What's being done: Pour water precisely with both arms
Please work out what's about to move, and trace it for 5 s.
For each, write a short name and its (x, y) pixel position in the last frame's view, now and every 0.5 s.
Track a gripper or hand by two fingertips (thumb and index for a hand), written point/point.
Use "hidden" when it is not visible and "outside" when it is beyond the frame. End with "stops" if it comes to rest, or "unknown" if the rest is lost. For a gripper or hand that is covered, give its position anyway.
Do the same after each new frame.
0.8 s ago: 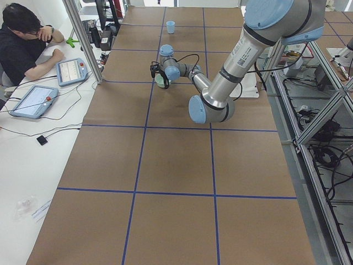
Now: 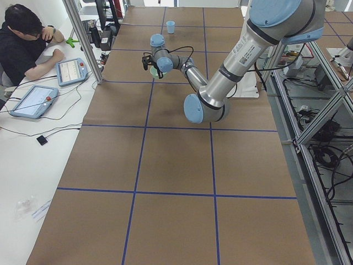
pale green bowl: (158, 71) (163, 96) (168, 121) (174, 147) (174, 152) (173, 155) (173, 155) (173, 155) (173, 155) hidden hidden
robot's left gripper: (161, 79)/(161, 79) (160, 95)/(160, 95) (171, 129)/(171, 129) (172, 153)/(172, 153) (171, 161)/(172, 158) (161, 164)/(166, 149) (149, 152)/(155, 137) (130, 165)/(139, 147) (140, 192)/(147, 172) (142, 196)/(146, 176) (142, 190)/(147, 171)
robot's right gripper: (160, 4)/outside (162, 3)/outside (164, 2)/outside (165, 2)/outside (165, 2)/outside (165, 2)/outside (167, 3)/outside (172, 6)/(172, 1) (174, 7)/(174, 2) (176, 9)/(176, 5) (176, 9)/(177, 5)

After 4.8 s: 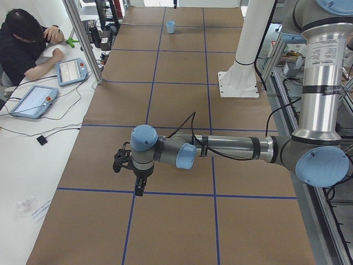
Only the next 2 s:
hand on the left: (44, 35)/(47, 40) (44, 29)/(49, 33) (44, 23)/(50, 25) (42, 19)/(46, 19) (39, 20)/(38, 16)
robot's left gripper: (141, 193)/(146, 173) (148, 190)/(152, 171) (152, 192)/(155, 173) stops

